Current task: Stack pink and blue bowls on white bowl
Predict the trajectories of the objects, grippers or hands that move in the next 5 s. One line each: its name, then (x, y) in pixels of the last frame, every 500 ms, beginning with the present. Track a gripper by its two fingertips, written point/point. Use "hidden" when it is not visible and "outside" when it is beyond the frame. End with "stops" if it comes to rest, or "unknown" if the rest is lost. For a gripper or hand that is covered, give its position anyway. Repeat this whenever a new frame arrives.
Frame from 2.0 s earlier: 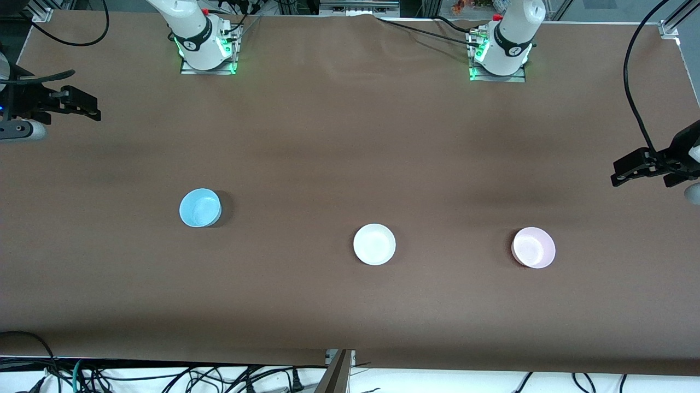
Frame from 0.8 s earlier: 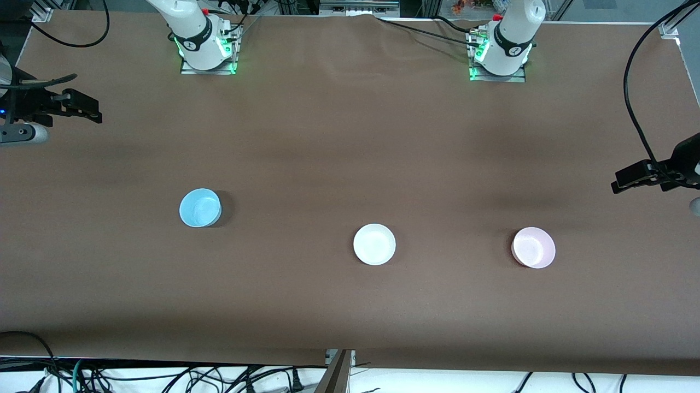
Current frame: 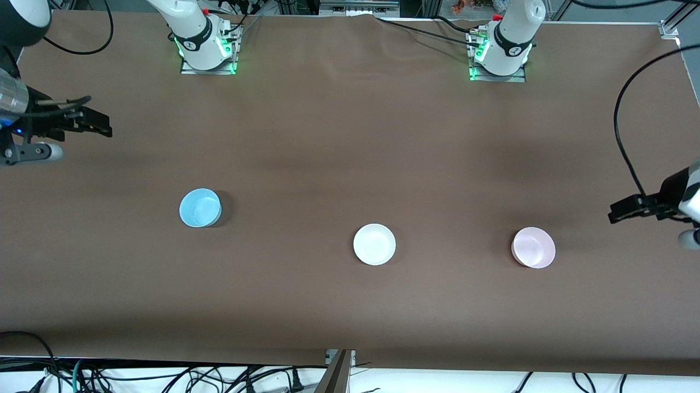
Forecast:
blue bowl: (200, 207) (200, 207) (200, 207) (200, 207) (200, 207) (200, 207) (211, 209) (223, 210) (238, 213) (253, 217) (262, 220)
robot's left gripper: (611, 220)/(654, 216) (604, 243)/(641, 240) (584, 255)/(617, 252) (567, 252)/(599, 249) (557, 255)/(586, 252) (550, 252)/(578, 250) (547, 249)/(572, 247) (543, 246)/(564, 244) (544, 246)/(561, 244) stops
robot's right gripper: (65, 138)/(109, 134) (106, 185)/(142, 181) (144, 210)/(173, 210) (158, 213)/(185, 215) (165, 213)/(192, 215) (172, 210)/(193, 211) (183, 209)/(187, 209) (194, 209)/(195, 209) (225, 214)/(225, 214) (238, 217)/(238, 217) (247, 220)/(247, 221)

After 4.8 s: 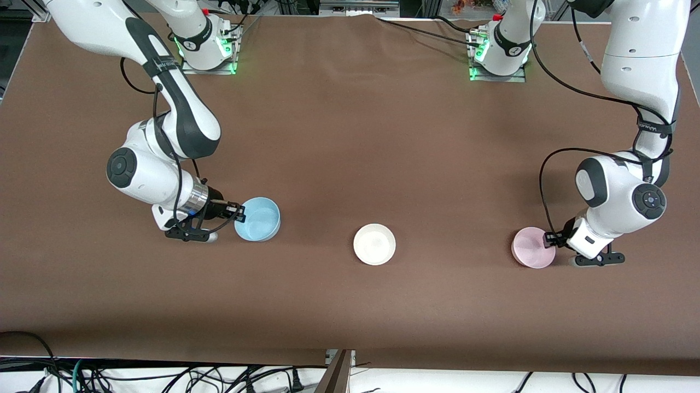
blue bowl: (257, 219) (268, 221) (275, 223) (282, 226) (284, 226) (289, 226) stops
pink bowl: (534, 248) (534, 248) (532, 246) (530, 245) (522, 251) (490, 255) (440, 242) (407, 231) (392, 230) (382, 228) (380, 238)
robot's left gripper: (546, 246)/(558, 245) (545, 245)/(555, 244) (544, 245)/(549, 245) (547, 245)/(548, 245) (537, 251)/(538, 251) (504, 252)/(504, 252) (454, 237)/(455, 237) (421, 225)/(422, 225) (406, 224)/(406, 224) (396, 221)/(397, 221) (394, 230)/(395, 230)
robot's right gripper: (241, 219)/(242, 219) (253, 222)/(254, 222) (261, 223)/(262, 223) (267, 225)/(268, 226) (269, 226)/(270, 226) (274, 225)/(275, 225) stops

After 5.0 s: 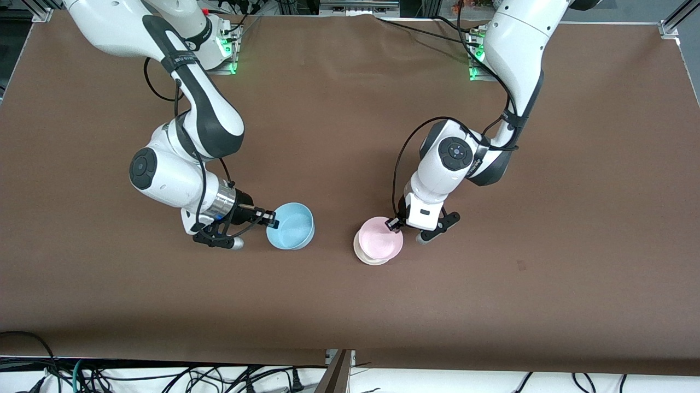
blue bowl: (291, 226) (293, 225) (295, 224) (298, 223) (305, 219) (305, 219) (305, 219) (306, 219) (309, 220) (321, 219) (343, 223)
robot's left gripper: (394, 230)/(395, 230) (390, 230)/(391, 230) (391, 232)/(392, 232) (391, 234)/(391, 233) (389, 235)/(389, 234) (390, 236)/(390, 235) (390, 236)/(391, 235) (390, 236)/(392, 235) (388, 240)/(394, 237) (399, 251)/(404, 247) (460, 254)/(466, 248)
robot's right gripper: (275, 225)/(276, 226) (276, 225)/(277, 225) (277, 225)/(278, 225) (283, 222)/(283, 222) (290, 219)/(290, 219) (290, 219)/(290, 219) (290, 219)/(290, 219) (291, 218)/(291, 218) (292, 218)/(293, 219) (305, 216)/(305, 217) (327, 220)/(327, 220)

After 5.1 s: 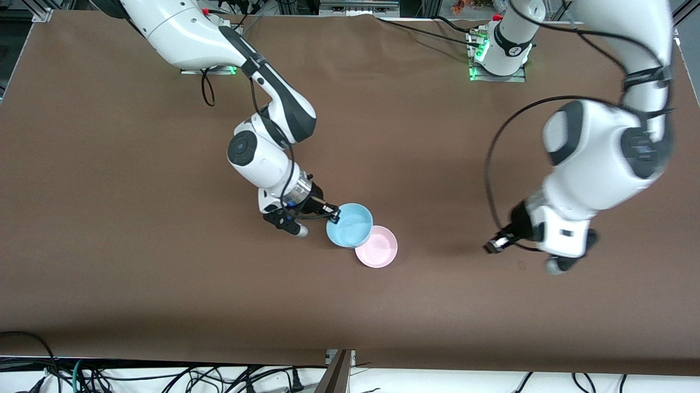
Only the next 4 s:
blue bowl: (350, 225) (358, 231) (366, 237) (374, 242) stops
robot's left gripper: (484, 250)/(490, 245) (581, 226)/(588, 222) (653, 198)/(664, 195) (628, 201)/(641, 199) (619, 212)/(634, 209) (620, 212)/(635, 209) (610, 211)/(628, 209) (607, 214)/(627, 212) (599, 209)/(623, 207)
robot's right gripper: (335, 221)/(336, 221) (354, 225)/(354, 225) (358, 237)/(358, 238) (360, 236)/(361, 237) (350, 233)/(366, 239) (280, 226)/(313, 227) (160, 193)/(197, 184) (82, 154)/(126, 147) (47, 114)/(97, 108)

